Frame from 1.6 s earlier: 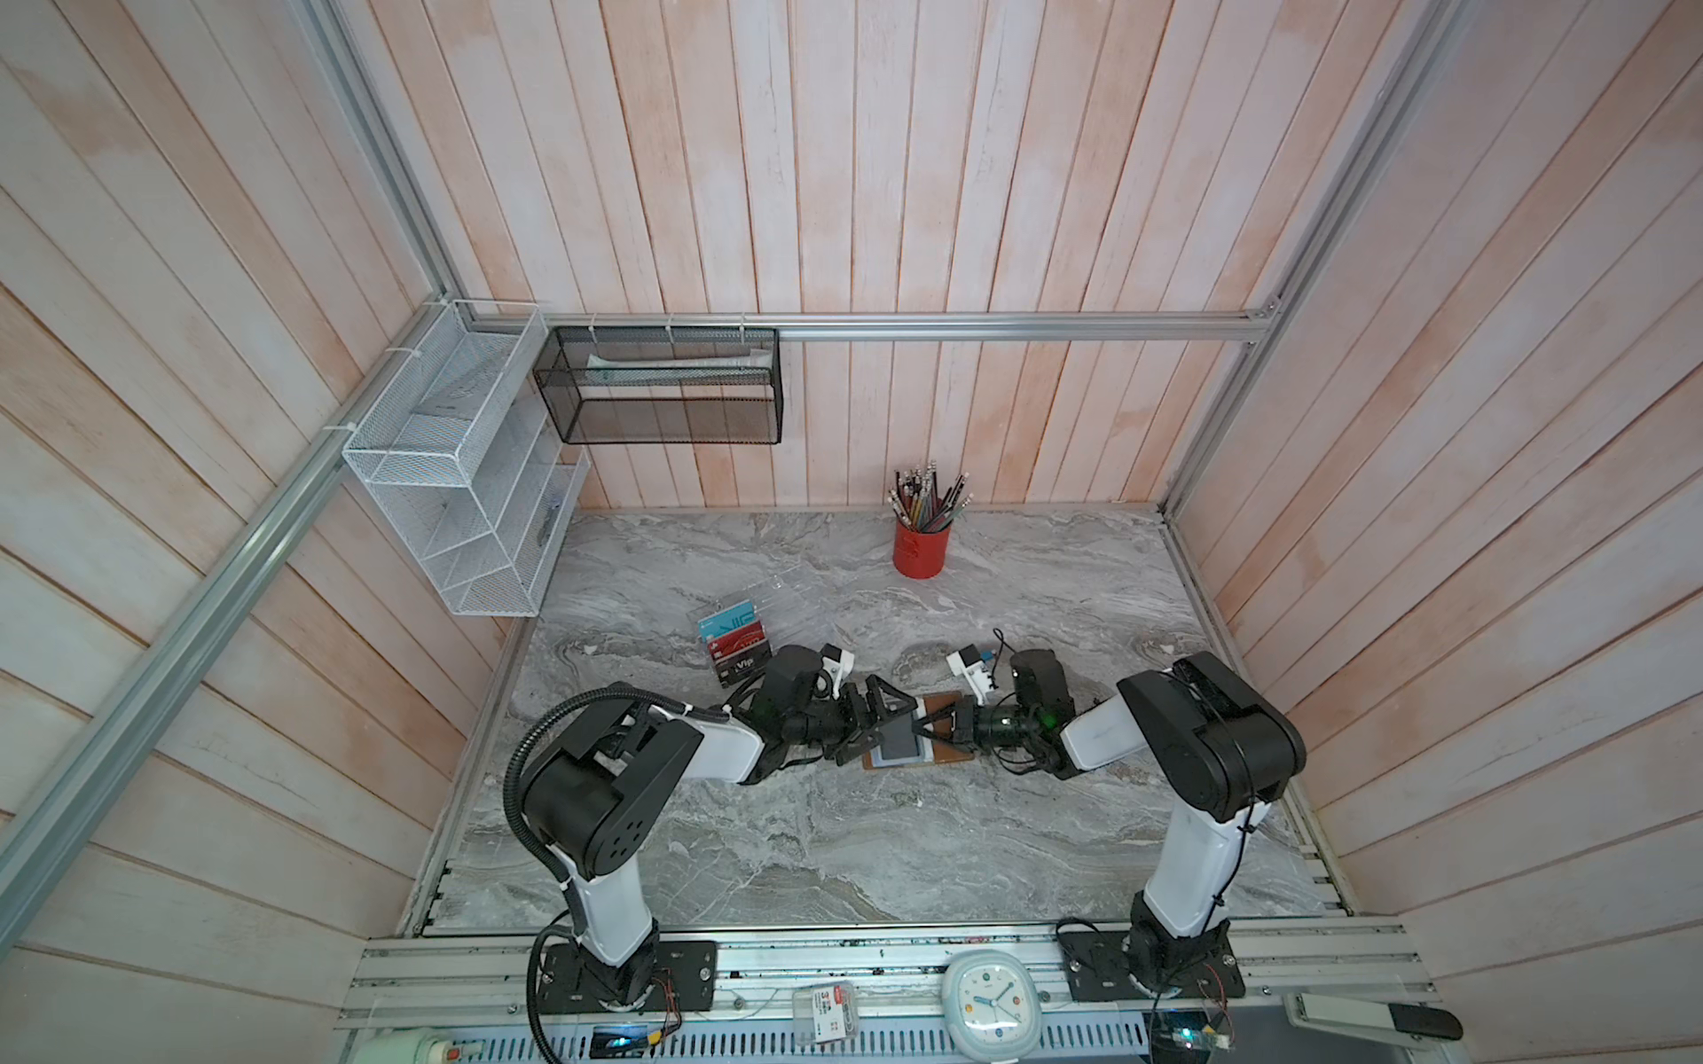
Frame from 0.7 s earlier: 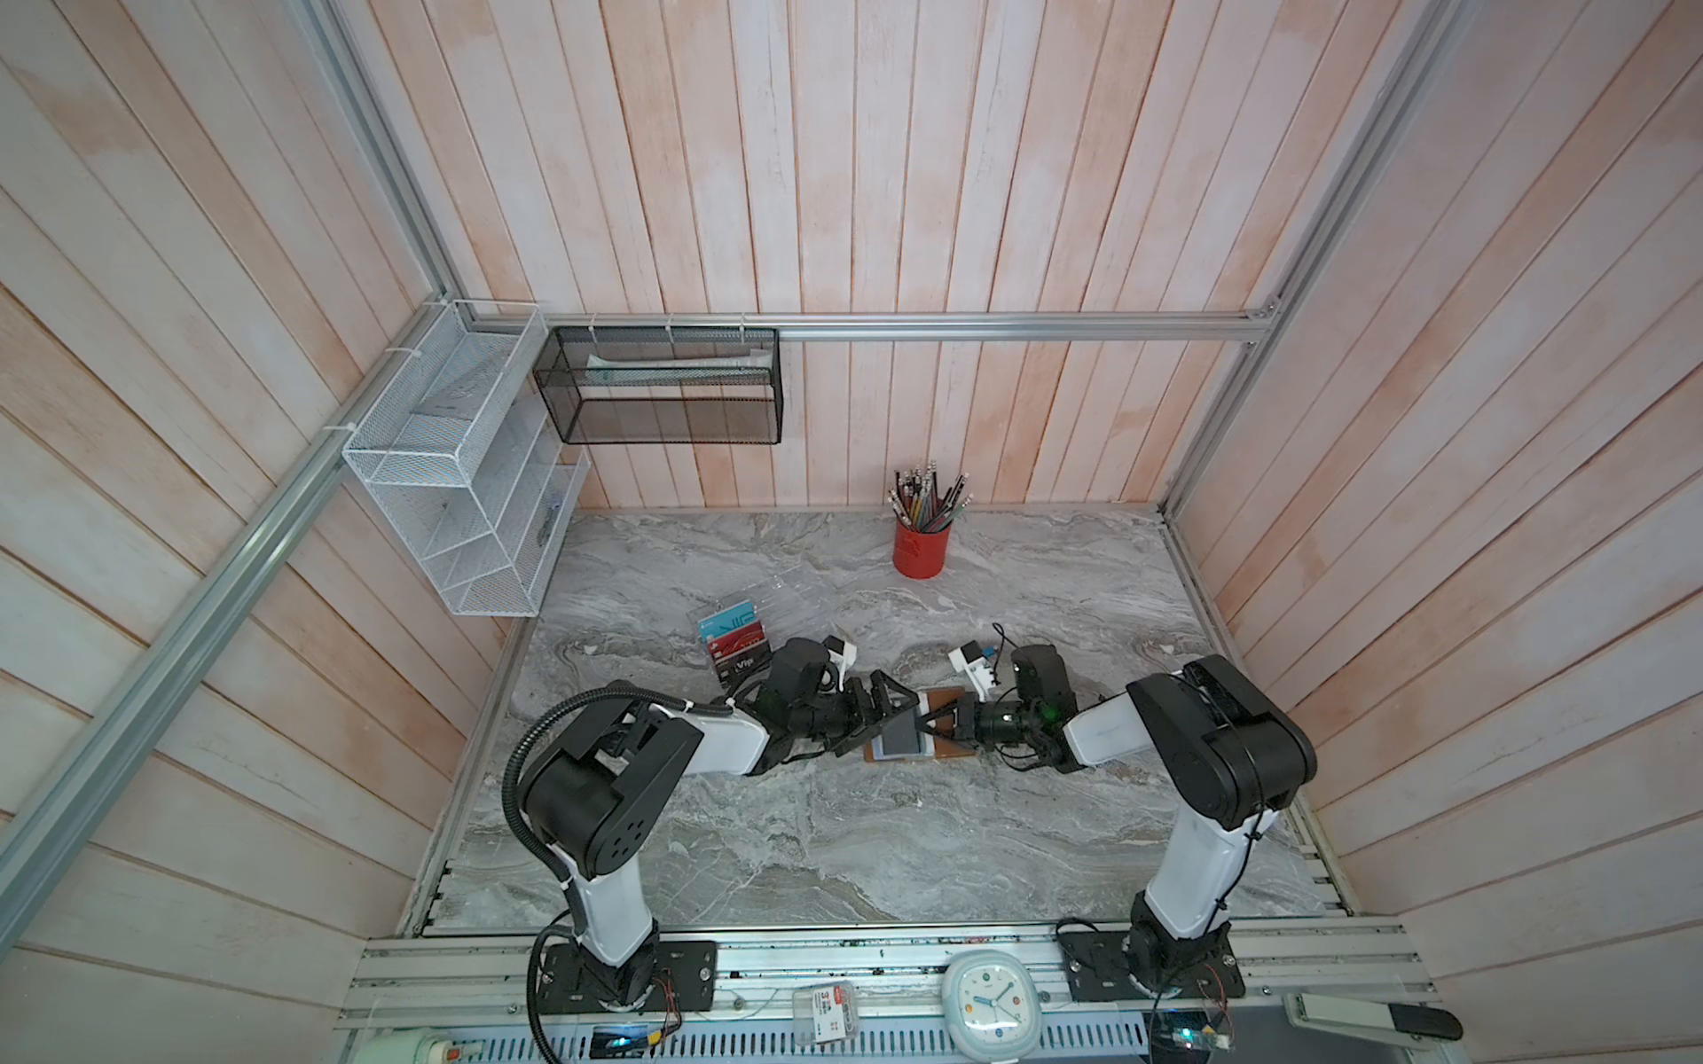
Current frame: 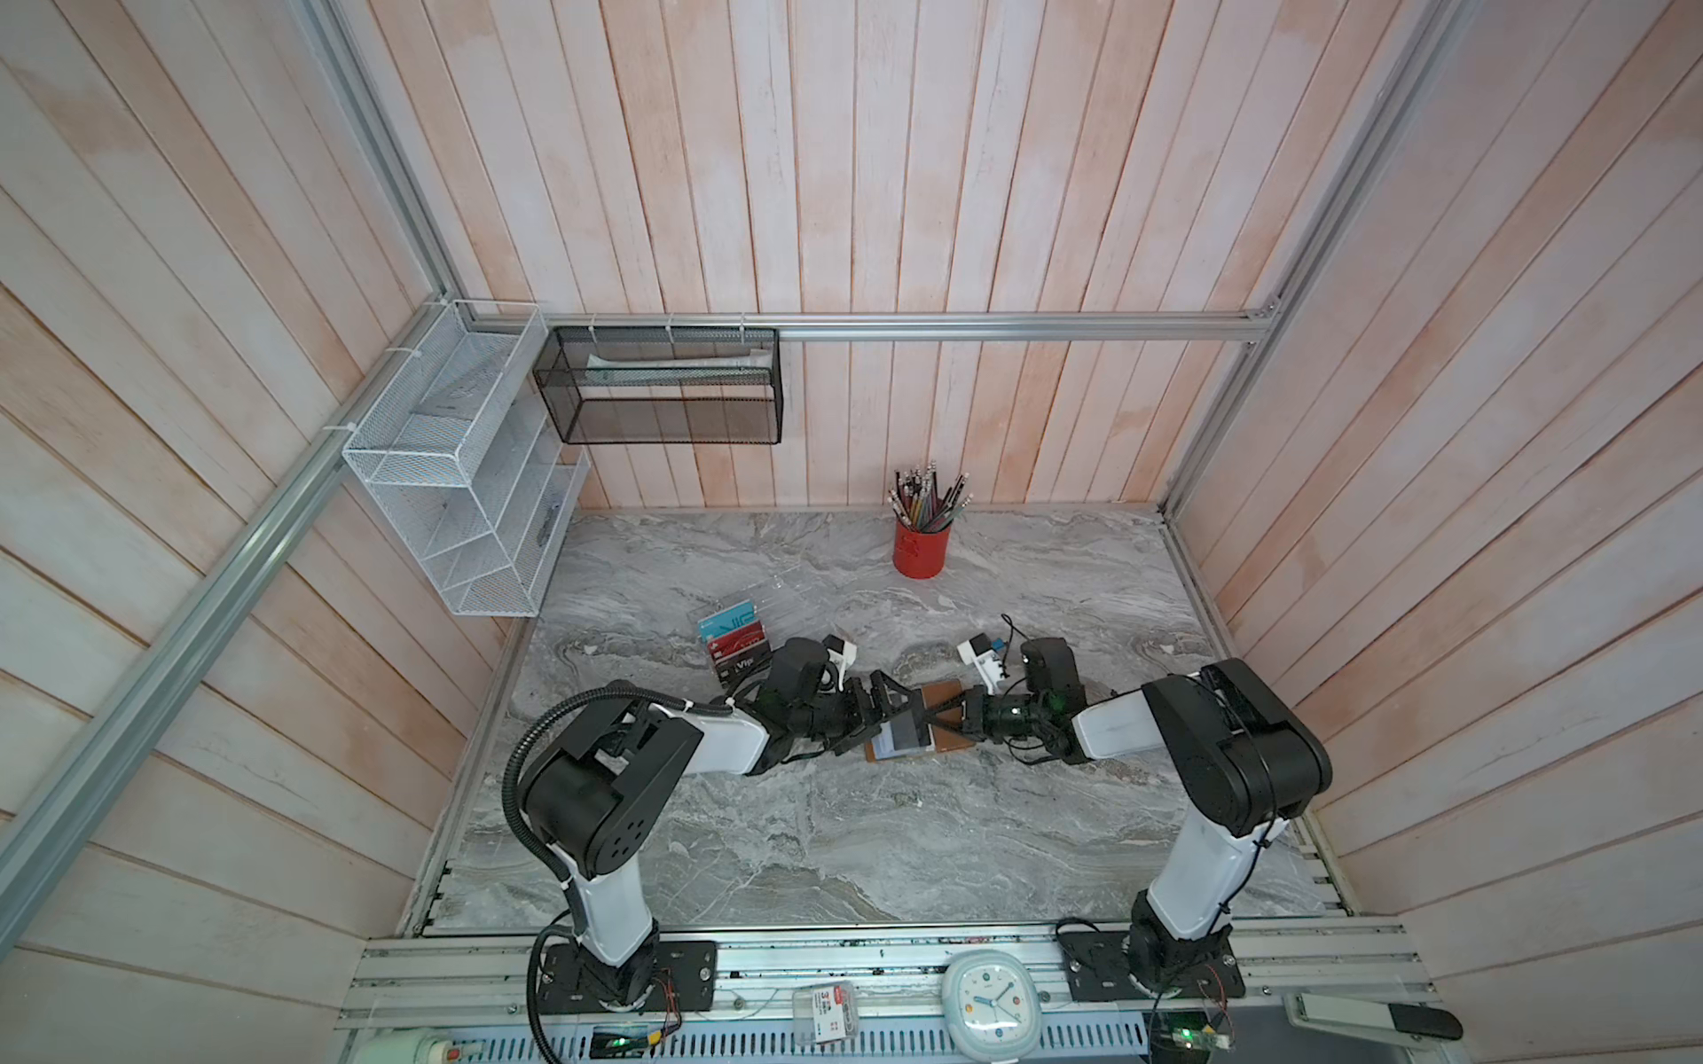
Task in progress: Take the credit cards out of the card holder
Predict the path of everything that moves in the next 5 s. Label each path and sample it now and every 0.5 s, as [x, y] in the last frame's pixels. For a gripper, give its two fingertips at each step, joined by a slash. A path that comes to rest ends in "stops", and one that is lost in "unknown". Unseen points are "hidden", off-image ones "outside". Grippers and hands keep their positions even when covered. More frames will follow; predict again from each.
robot's left gripper: [878, 729]/[915, 702] [878, 729]/[915, 701] [874, 730]/[911, 703] [873, 730]/[912, 704] [865, 735]/[906, 706] [898, 701]/[934, 669] [916, 716]/[949, 680] [912, 724]/[945, 689] stops
robot's right gripper: [925, 716]/[925, 716] [934, 711]/[934, 711] [941, 702]/[941, 703] [943, 705]/[943, 705] [948, 705]/[949, 706] [947, 698]/[948, 699] [946, 703]/[946, 703] [944, 708]/[948, 712] [942, 716]/[951, 721] [940, 696]/[959, 703] [926, 671]/[948, 679]

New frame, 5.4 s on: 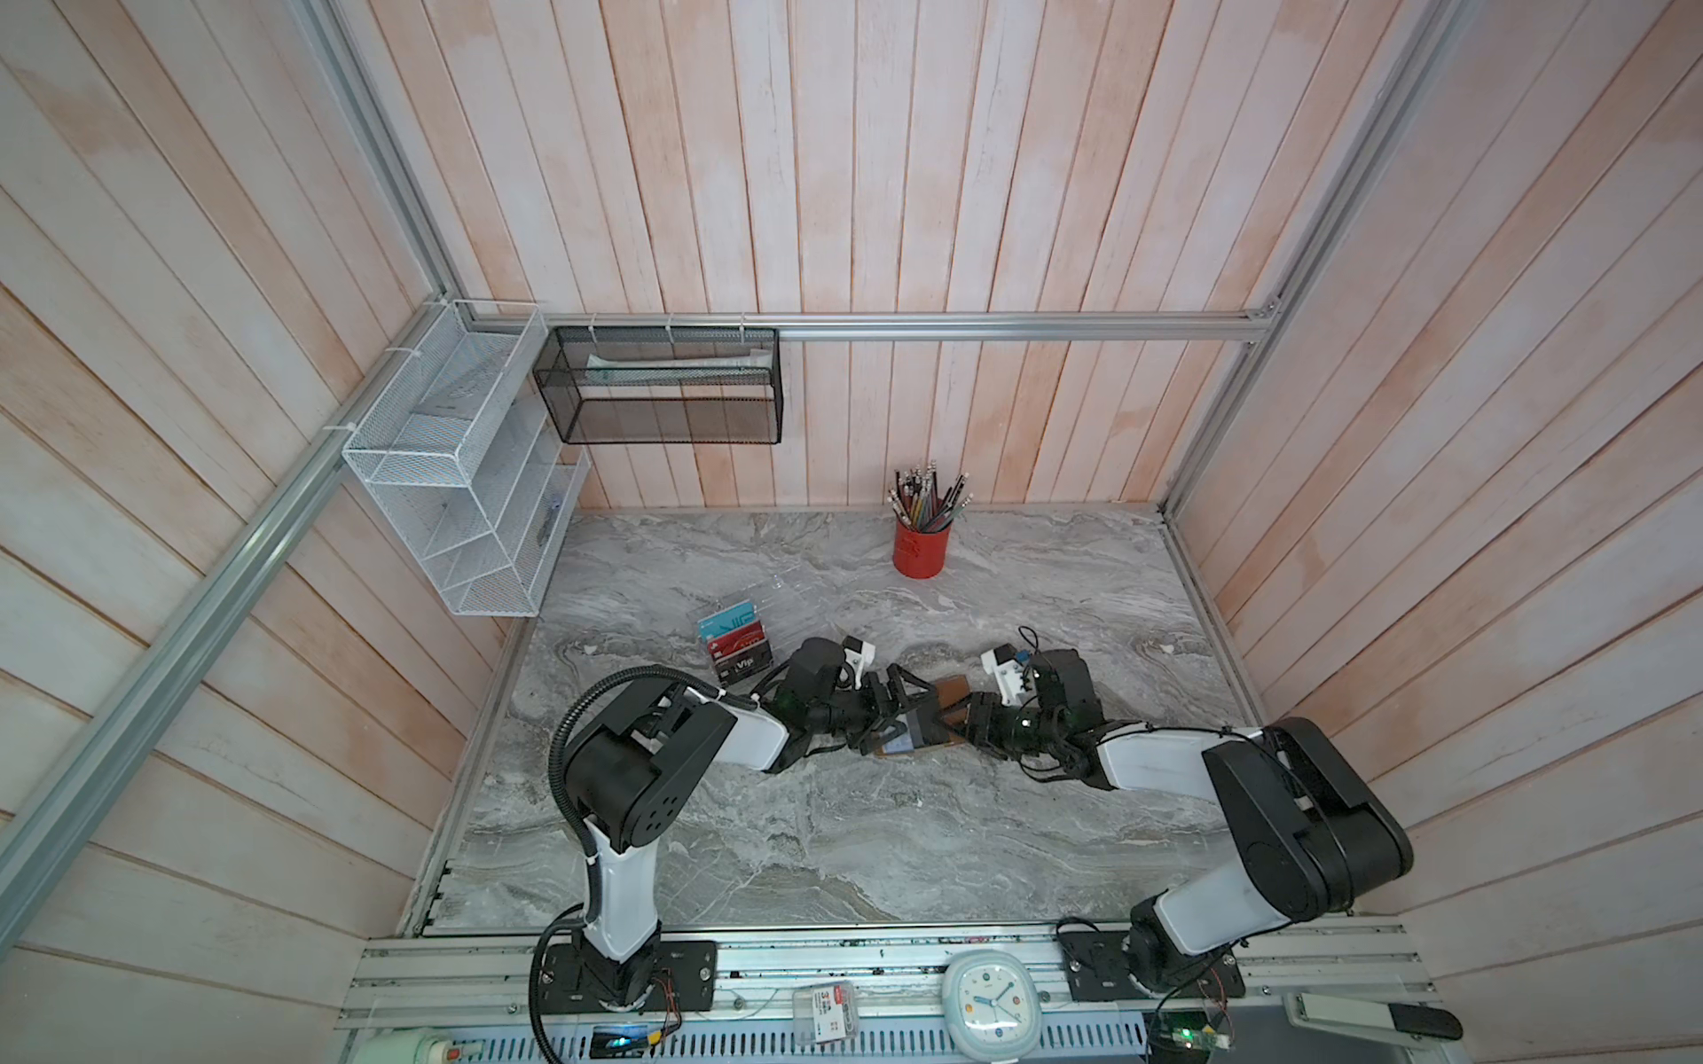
black credit card: [923, 718] [923, 718] [923, 718] [923, 718] [923, 716] [927, 699] [930, 675] [924, 671] [909, 679] [897, 678] [881, 670]
robot's left gripper: [906, 726]/[936, 693] [905, 728]/[935, 695] [904, 728]/[933, 696] [903, 729]/[932, 696] [902, 730]/[931, 697] [900, 730]/[929, 697] [900, 712]/[929, 684] [878, 651]/[921, 631] [835, 673]/[883, 648] [839, 695]/[878, 647] [847, 701]/[872, 639]
robot's right gripper: [934, 717]/[952, 728] [931, 720]/[948, 731] [934, 732]/[947, 742] [933, 733]/[940, 741] [935, 728]/[936, 729] [941, 722]/[941, 723] [944, 680]/[944, 680] [937, 679]/[938, 679] [925, 692]/[926, 692] [912, 696]/[913, 695] [901, 689]/[902, 688]

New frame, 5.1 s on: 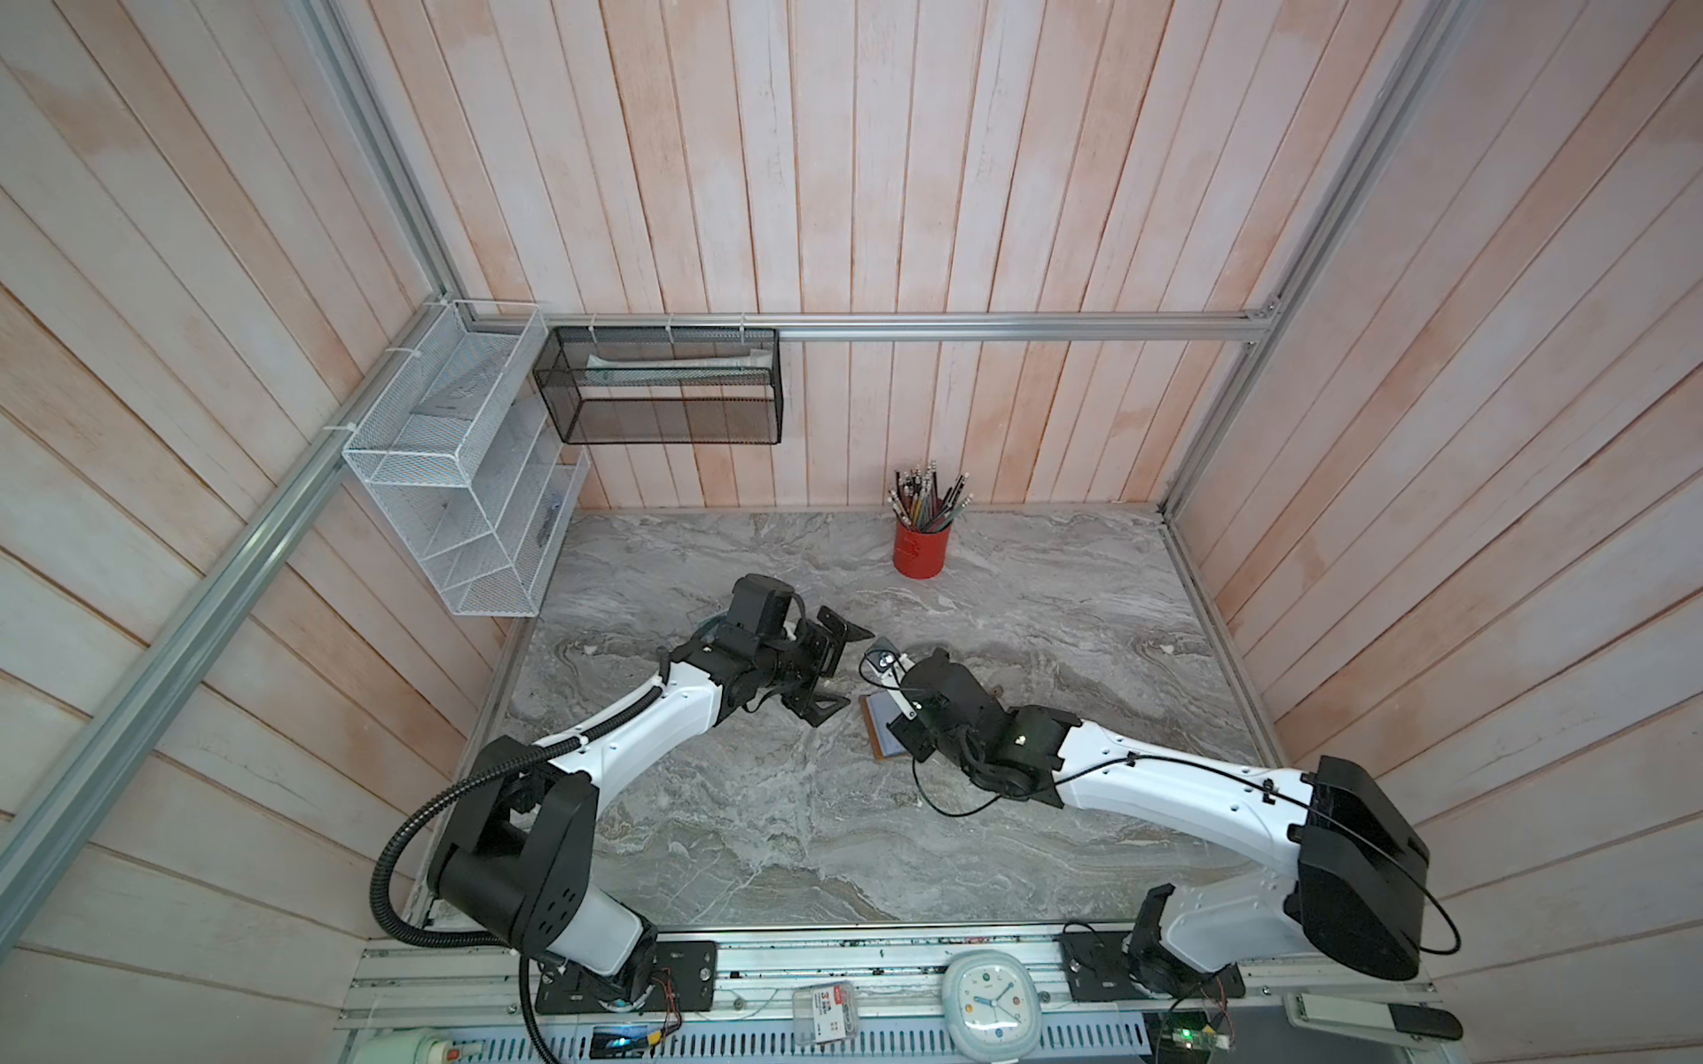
black credit card: [878, 668] [871, 663] [868, 669] [868, 676] [868, 678] [864, 675] [819, 651] [750, 633] hidden hidden hidden
robot's left gripper: [848, 699]/[872, 636] [861, 678]/[874, 636] [868, 680]/[877, 655] [870, 681]/[875, 669] [872, 677]/[873, 673] [867, 678]/[868, 677] [805, 633]/[806, 632] [765, 644]/[765, 643] [796, 622]/[796, 620] [813, 615]/[813, 613] [799, 569]/[798, 568]
robot's right gripper: [901, 688]/[902, 687] [903, 688]/[904, 686] [900, 690]/[901, 689] [897, 698]/[898, 697] [896, 699]/[899, 696] [888, 701]/[920, 670] [899, 682]/[959, 644] [886, 678]/[945, 645] [881, 651]/[938, 625] stops

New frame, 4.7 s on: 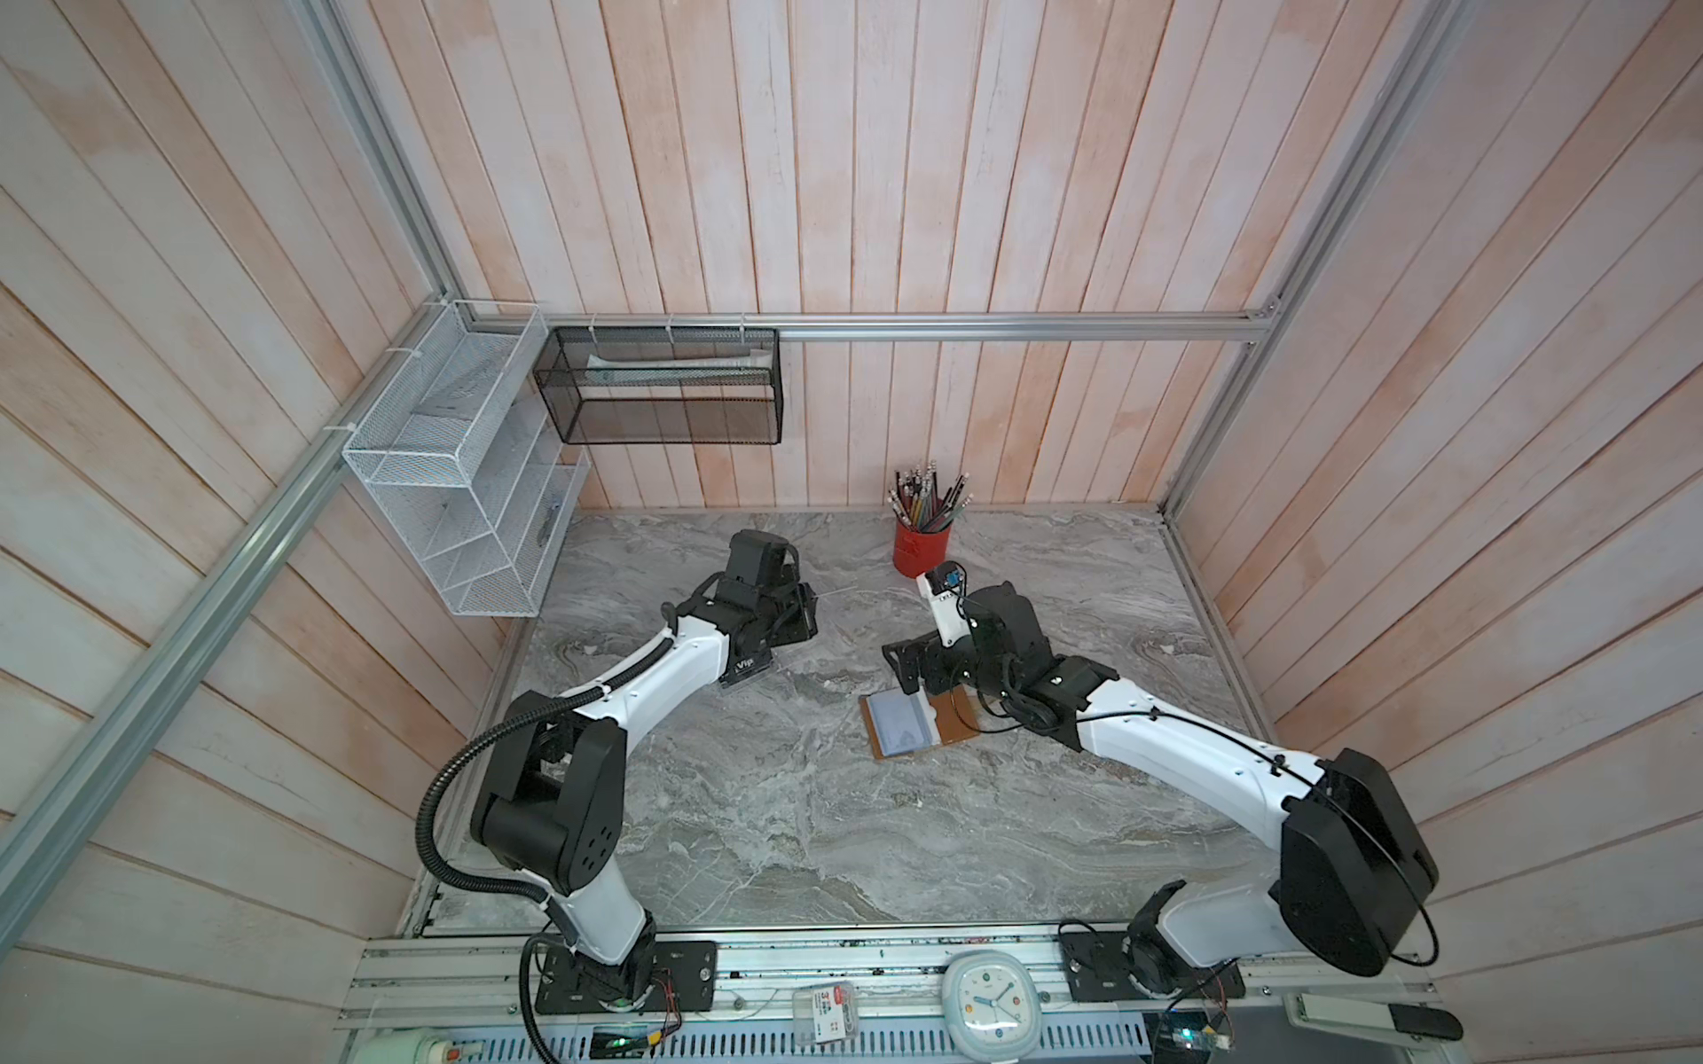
robot's left gripper: [813, 597]/[812, 596] [800, 575]/[800, 573] [784, 577]/[784, 576] [788, 606]/[788, 604] [792, 599]/[792, 598] [791, 603]/[790, 601] [791, 594]/[790, 593] [787, 587]/[787, 586] [787, 596]/[783, 586] [767, 609]/[740, 552] [660, 565]/[648, 497]
robot's right gripper: [885, 648]/[940, 625] [873, 632]/[925, 610] [868, 621]/[920, 603] [835, 560]/[873, 579] [803, 582]/[826, 607] [807, 575]/[822, 594] [808, 575]/[819, 588] [804, 572]/[809, 578] stops

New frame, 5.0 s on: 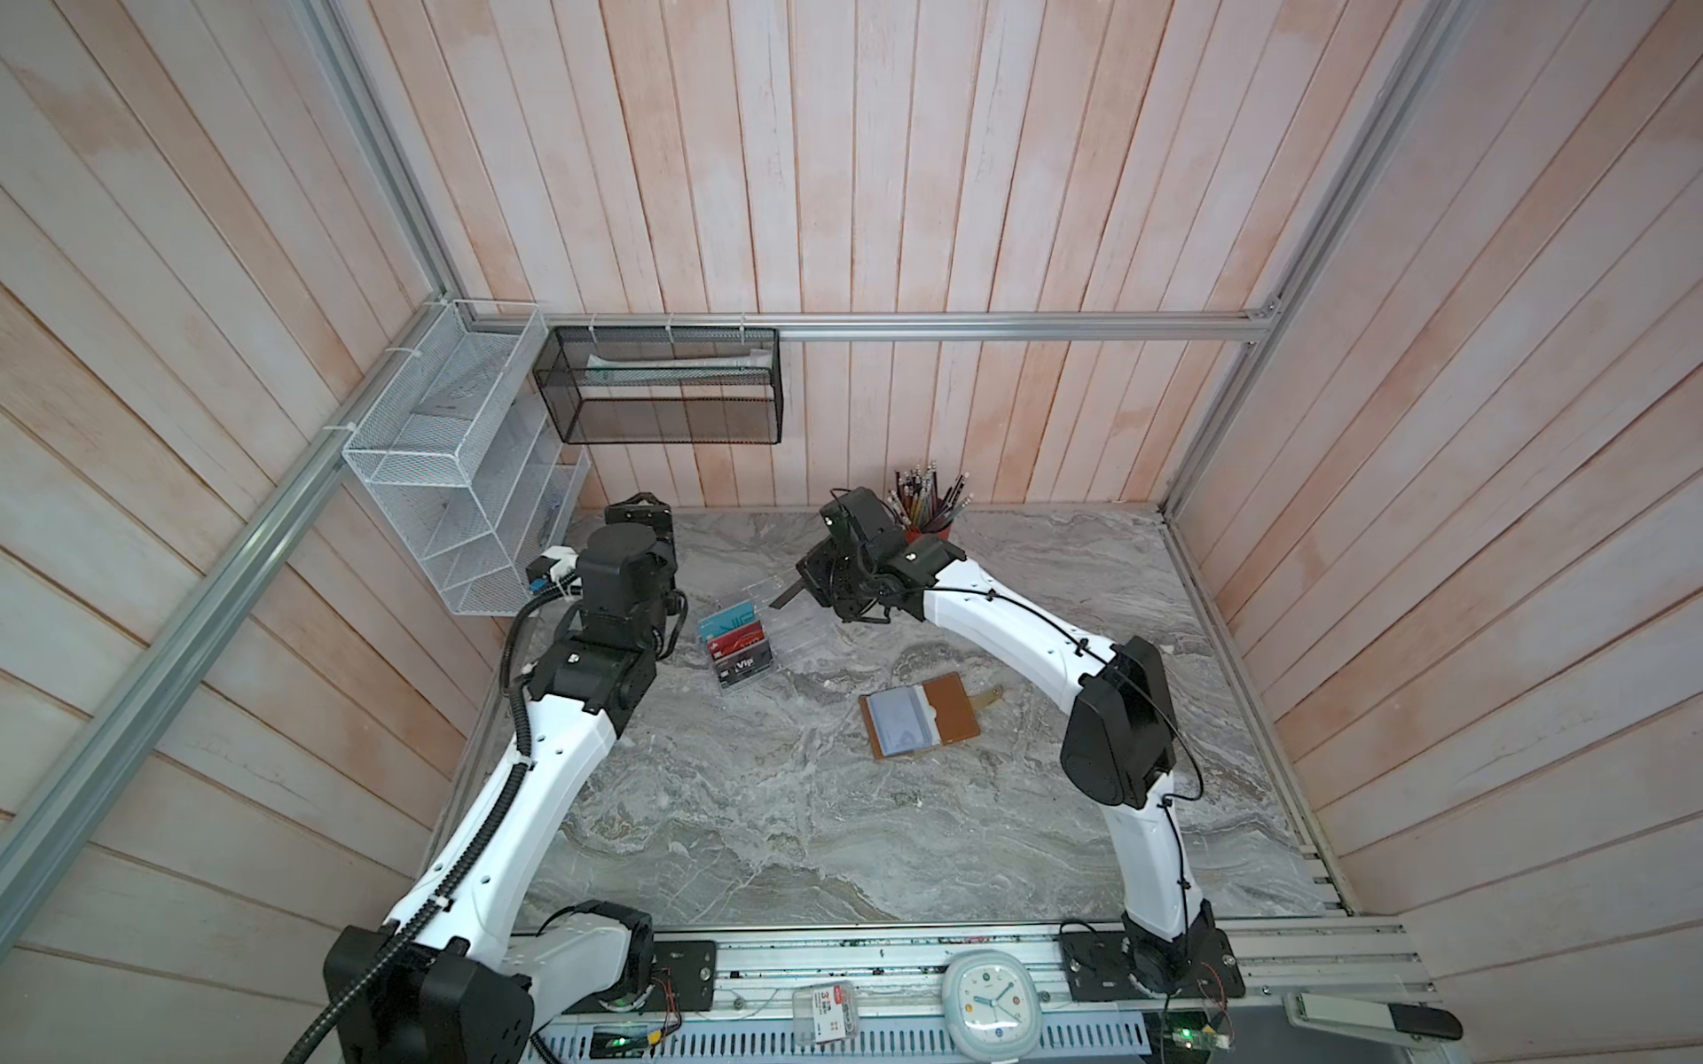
robot's left gripper: [656, 565]/[647, 496] [647, 583]/[677, 530] [671, 587]/[717, 551] [681, 647]/[736, 623] [684, 659]/[739, 637] stops
robot's right gripper: [803, 581]/[804, 583] [807, 635]/[807, 637] [810, 630]/[811, 631] [810, 630]/[811, 631] [809, 631]/[810, 632] [809, 635]/[810, 636] [812, 642]/[813, 643] [813, 639]/[814, 640] [821, 636]/[822, 637] [821, 626]/[822, 627] [815, 621]/[816, 622]

